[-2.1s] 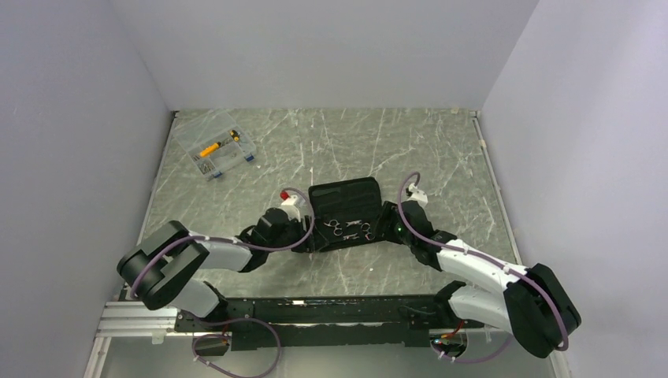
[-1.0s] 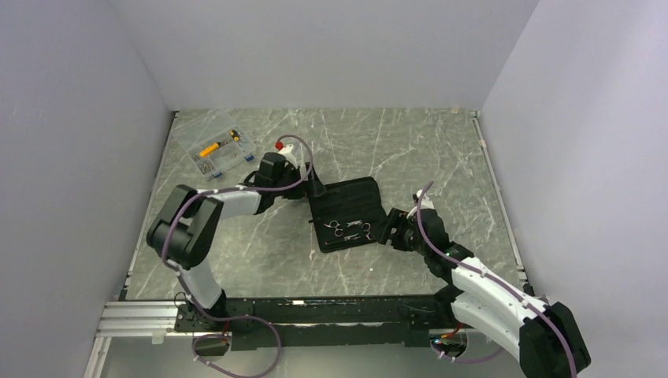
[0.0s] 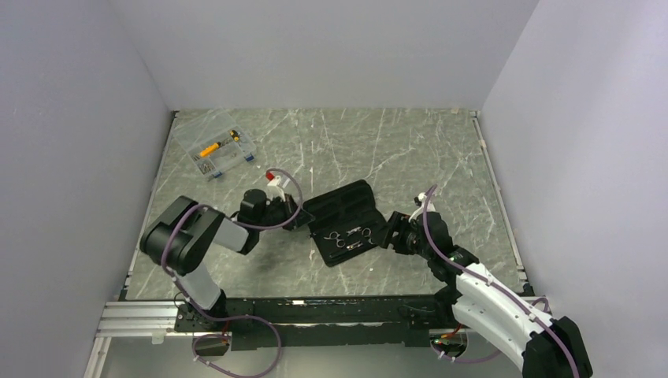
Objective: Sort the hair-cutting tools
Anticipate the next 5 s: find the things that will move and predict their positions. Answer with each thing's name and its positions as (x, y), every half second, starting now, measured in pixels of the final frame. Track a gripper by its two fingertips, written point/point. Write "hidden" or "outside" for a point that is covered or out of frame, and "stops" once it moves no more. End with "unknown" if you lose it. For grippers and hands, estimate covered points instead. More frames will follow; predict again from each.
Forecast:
black zippered scissors case: (344, 222) (351, 230) (358, 230) (365, 231) (366, 234) (365, 238) (365, 238) (365, 238) (366, 238) (363, 237) (356, 233)
robot's left gripper: (313, 217)/(314, 217) (315, 227)/(316, 228) (318, 231)/(319, 231) (329, 235)/(332, 237) (314, 230)/(333, 242) (297, 237)/(324, 249) (289, 242)/(314, 251) (298, 251)/(320, 262) stops
robot's right gripper: (373, 235)/(390, 239) (367, 224)/(383, 229) (350, 208)/(366, 220) (343, 210)/(358, 226) (347, 217)/(361, 229) (361, 231)/(370, 240) (366, 234)/(369, 238) (361, 230)/(370, 241) (363, 237)/(367, 243) (365, 241)/(365, 242) (356, 239)/(357, 240)

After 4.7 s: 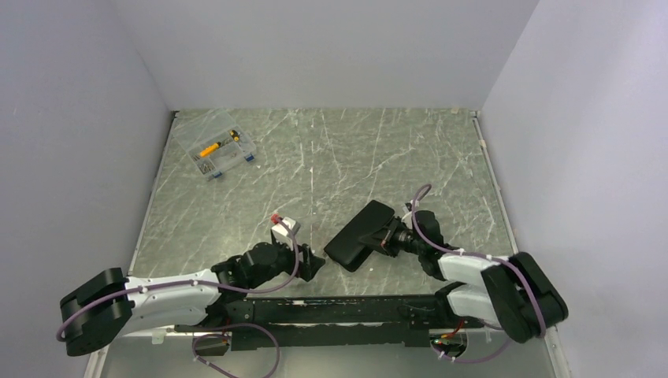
robot's left gripper: (303, 247)/(324, 259) (299, 249)/(321, 259) (307, 241)/(329, 250) (309, 237)/(330, 246) (301, 249)/(320, 258) (304, 250)/(320, 258) (312, 241)/(325, 249) (313, 240)/(325, 247) (316, 239)/(324, 244) (323, 243)/(323, 243) (322, 248)/(322, 248)
robot's right gripper: (361, 240)/(361, 241) (351, 233)/(352, 235) (345, 237)/(351, 243) (347, 234)/(353, 239) (350, 236)/(351, 236) stops

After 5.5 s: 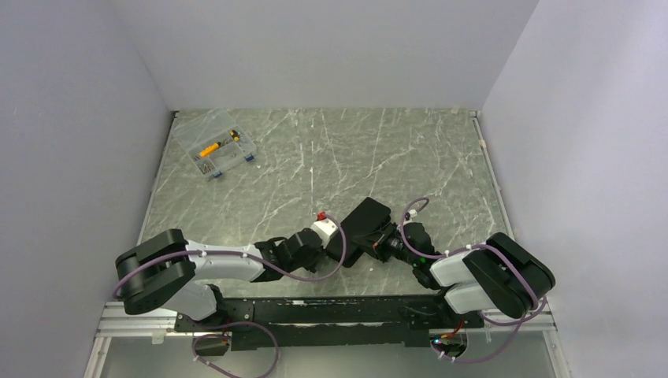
black zippered scissors case: (359, 232) (359, 232) (358, 232) (357, 230) (357, 229) (357, 227) (357, 227) (357, 227) (356, 226) (351, 226) (344, 225)
robot's left gripper: (321, 253)/(321, 253) (325, 263)/(325, 263) (337, 269)/(337, 269) (346, 268)/(346, 268) (344, 263)/(356, 284) (327, 244)/(347, 268) (294, 207)/(322, 213) (306, 211)/(330, 213) (317, 219)/(338, 222) (318, 231)/(338, 235) (319, 233)/(338, 237)
robot's right gripper: (354, 239)/(355, 240) (354, 240)/(354, 240) (353, 240)/(354, 241) (353, 240)/(353, 241) (356, 235)/(364, 245) (364, 228)/(379, 241) (370, 227)/(387, 242) (369, 220)/(385, 233) (370, 220)/(379, 227) (360, 217)/(369, 224) (351, 227)/(361, 233)

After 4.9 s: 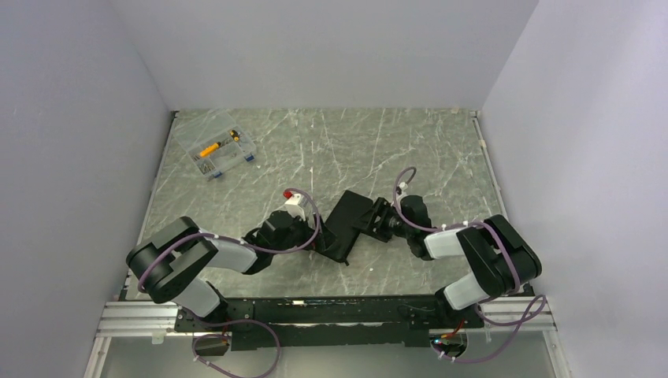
black zippered scissors case: (345, 226) (335, 223) (331, 223) (327, 225) (324, 227) (323, 228) (324, 226) (325, 224) (327, 212) (332, 207) (335, 211)
robot's left gripper: (319, 233)/(338, 237) (314, 235)/(334, 239) (302, 230)/(321, 230) (318, 228)/(329, 228) (321, 237)/(328, 237) (323, 244)/(326, 244) (325, 244)/(326, 243) (327, 239)/(328, 238) (330, 228)/(329, 227) (335, 224)/(334, 224) (339, 224)/(338, 226)
robot's right gripper: (351, 225)/(362, 232) (348, 224)/(353, 228) (344, 226)/(349, 229) (342, 227)/(346, 229) (335, 228)/(340, 230) (332, 231)/(336, 233) (331, 234)/(339, 236) (339, 232)/(351, 231) (341, 222)/(349, 223) (340, 210)/(343, 211) (343, 212)/(343, 213)

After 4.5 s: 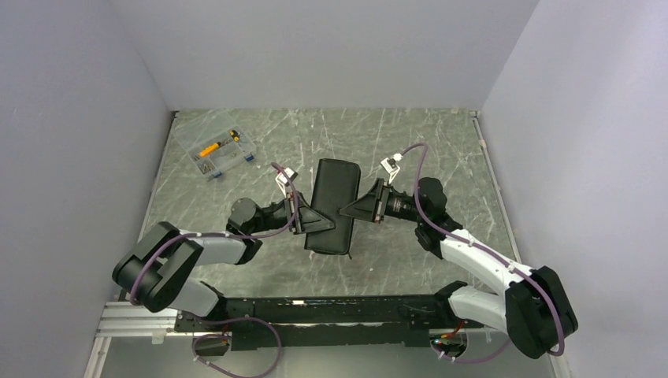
black zippered scissors case: (333, 207) (335, 212) (337, 211) (339, 208) (340, 202) (333, 195) (325, 178) (321, 179) (317, 177) (315, 174) (311, 172)
robot's left gripper: (335, 224)/(335, 224) (339, 224)/(338, 227) (332, 224)/(335, 231) (334, 228)/(337, 232) (337, 229)/(338, 229) (330, 220)/(330, 220) (325, 201)/(325, 200) (321, 203)/(322, 201) (317, 199)/(318, 197) (316, 196)/(316, 194) (314, 193)/(314, 191)
robot's right gripper: (341, 210)/(342, 211) (343, 213)/(343, 214) (345, 213)/(345, 215) (345, 210)/(346, 212) (347, 208)/(347, 209) (353, 202)/(361, 199) (357, 215)/(374, 207) (347, 220)/(369, 207) (348, 227)/(367, 212) (343, 228)/(360, 214) (329, 229)/(343, 216)

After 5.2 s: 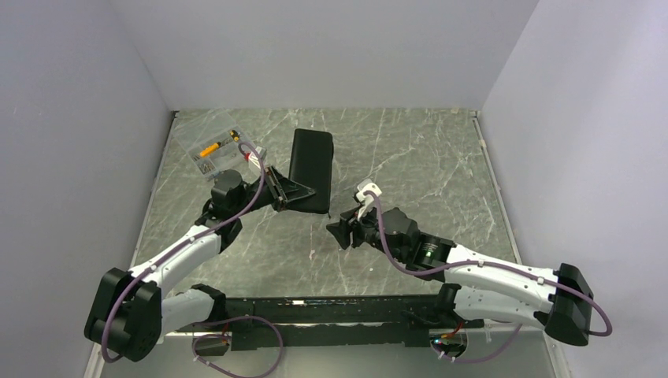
black zippered scissors case: (310, 171) (311, 171) (311, 171) (313, 179) (321, 191) (328, 202) (328, 211) (326, 218) (328, 225) (332, 229) (338, 239)
robot's left gripper: (313, 193)/(314, 191) (313, 193)/(314, 191) (314, 193)/(315, 192) (314, 198)/(315, 197) (320, 214)/(321, 213) (323, 224)/(324, 223) (319, 236)/(320, 236) (315, 243)/(316, 244) (316, 250)/(317, 251) (322, 253)/(323, 254) (326, 260)/(328, 262)
robot's right gripper: (327, 225)/(340, 215) (326, 218)/(336, 211) (330, 213)/(331, 212) (335, 214)/(335, 214) (346, 210)/(347, 209) (357, 202)/(358, 201) (369, 193)/(370, 193) stops

